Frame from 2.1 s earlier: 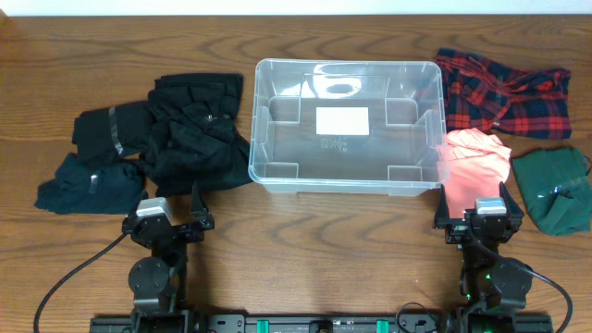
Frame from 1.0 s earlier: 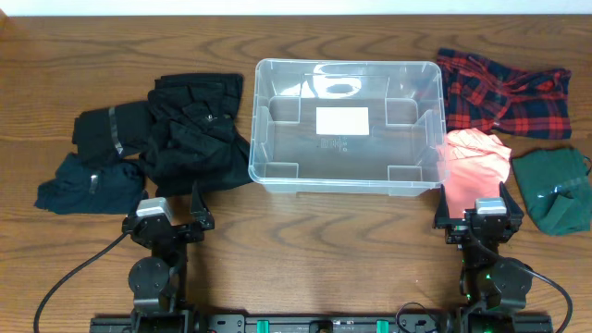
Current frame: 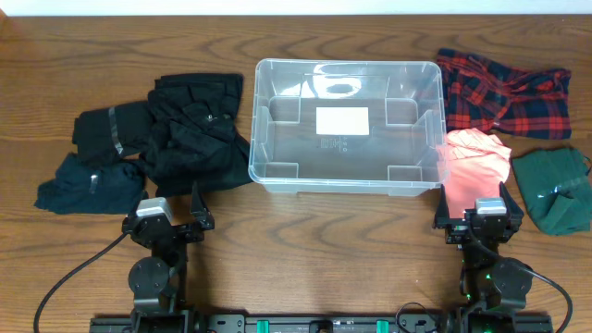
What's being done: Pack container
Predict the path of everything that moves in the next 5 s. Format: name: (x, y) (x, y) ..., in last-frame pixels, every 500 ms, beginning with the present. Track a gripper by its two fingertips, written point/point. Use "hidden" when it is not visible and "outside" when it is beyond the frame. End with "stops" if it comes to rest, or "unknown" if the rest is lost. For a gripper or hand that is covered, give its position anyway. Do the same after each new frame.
robot's left gripper: (147, 193)/(195, 184) (147, 193)/(195, 184) (147, 193)/(195, 184) (145, 192)/(194, 183) (107, 164)/(171, 157) (135, 98)/(190, 105) (136, 115)/(187, 116) (124, 135)/(170, 124) (138, 148)/(180, 137) (146, 151)/(188, 140) (150, 140)/(192, 131)

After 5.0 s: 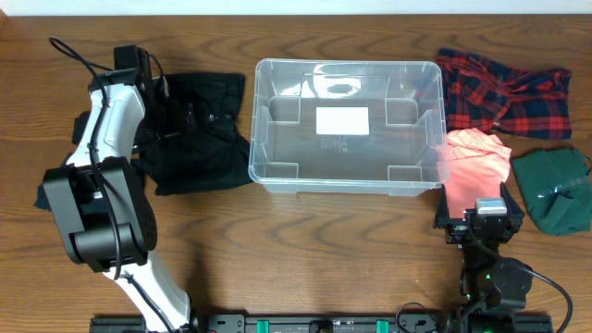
large black garment: (194, 135) (195, 136) (195, 136) (197, 134) (191, 130) (189, 137) (189, 140) (189, 140) (190, 140) (176, 123) (202, 98)
robot's left gripper: (150, 140)/(192, 131) (159, 145)/(189, 139) (175, 147)/(177, 147) (173, 133)/(175, 133) (168, 134)/(170, 133) (147, 148)/(182, 141) (129, 123)/(171, 116) (142, 144)/(179, 138) (165, 147)/(171, 146) (152, 126)/(155, 125) (177, 100)/(180, 100)

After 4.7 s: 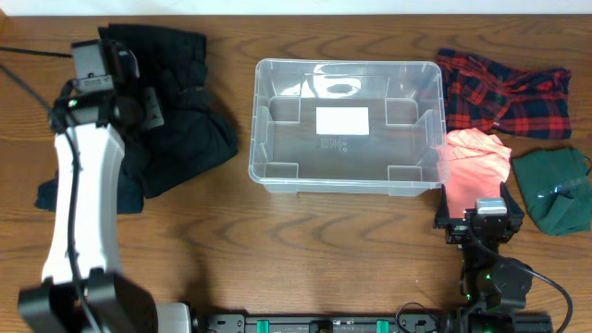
large black garment: (168, 113) (225, 88) (204, 69) (276, 85) (313, 94) (327, 104) (323, 122) (319, 124) (319, 127) (318, 131) (318, 132)
clear plastic bin: (348, 127) (355, 127) (366, 126) (366, 126) (366, 127) (366, 128) (366, 128) (366, 128) (364, 128) (360, 128) (358, 129)
robot's left gripper: (143, 112)/(146, 111) (217, 97)/(220, 97) (188, 60)/(192, 60) (256, 77)/(259, 76) (308, 105)/(311, 105) (309, 104)/(312, 103) (300, 125)/(303, 124) (296, 130)/(299, 129) (274, 130)/(306, 125) (294, 120)/(294, 121) (293, 132)/(293, 133)

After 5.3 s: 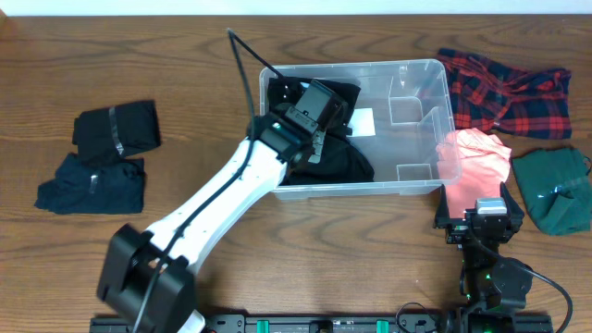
robot's left gripper: (292, 136)/(293, 137) (293, 156)/(294, 156) (295, 114)/(300, 115) (157, 83)/(165, 82) (104, 104)/(146, 100) (126, 120)/(166, 124) (127, 120)/(167, 125) (127, 120)/(167, 125) (129, 117)/(168, 122) (128, 123)/(166, 125) (124, 125)/(160, 125)

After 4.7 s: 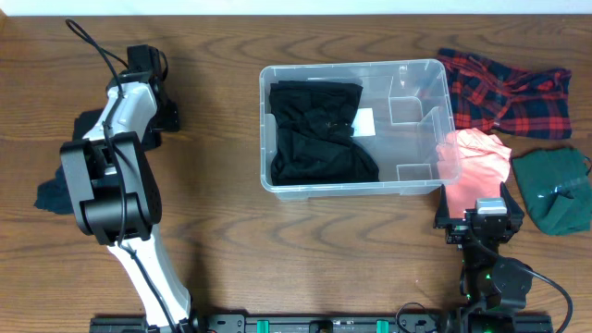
black taped clothing bundle: (117, 131) (117, 131) (117, 131) (119, 131) (151, 84) (245, 56) (291, 72) (298, 78) (306, 84) (310, 88) (312, 89)
robot's left gripper: (123, 125)/(161, 125) (124, 125)/(160, 125) (128, 125)/(149, 125) (136, 124)/(139, 124) (160, 71)/(162, 71) (263, 69)/(266, 69) (303, 86)/(306, 88) (319, 96)/(321, 97) (324, 95)/(326, 96) (308, 84)/(342, 98) (310, 75)/(346, 89)

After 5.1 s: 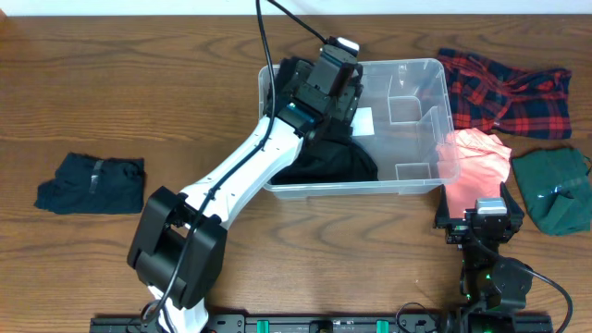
robot's left gripper: (310, 71)/(346, 85) (301, 65)/(318, 71) (303, 73)/(314, 77) (300, 85)/(306, 87) (285, 60)/(295, 63) (170, 95)/(197, 94) (90, 152)/(136, 134) (91, 192)/(132, 172) (101, 188)/(143, 171) (104, 186)/(143, 171) (121, 182)/(123, 181)

